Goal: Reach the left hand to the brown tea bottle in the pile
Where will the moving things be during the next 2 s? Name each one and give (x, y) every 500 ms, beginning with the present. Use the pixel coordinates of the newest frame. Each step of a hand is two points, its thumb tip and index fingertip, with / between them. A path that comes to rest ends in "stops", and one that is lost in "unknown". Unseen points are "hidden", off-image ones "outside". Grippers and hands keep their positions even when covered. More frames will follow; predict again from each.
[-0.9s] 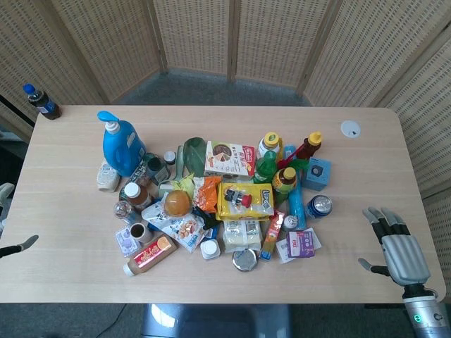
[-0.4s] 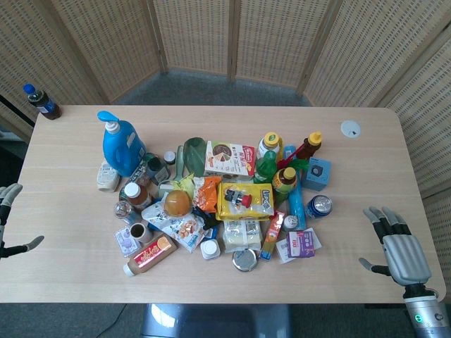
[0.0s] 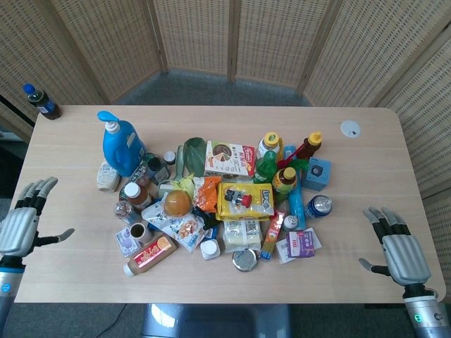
small clear bottle: (127, 213) (127, 213) (127, 213) (123, 226) (118, 224)
left robot hand: (74, 230)/(57, 179) (127, 219)/(119, 167) (135, 218)/(137, 166) (142, 215)/(144, 192) (134, 204)/(138, 177)

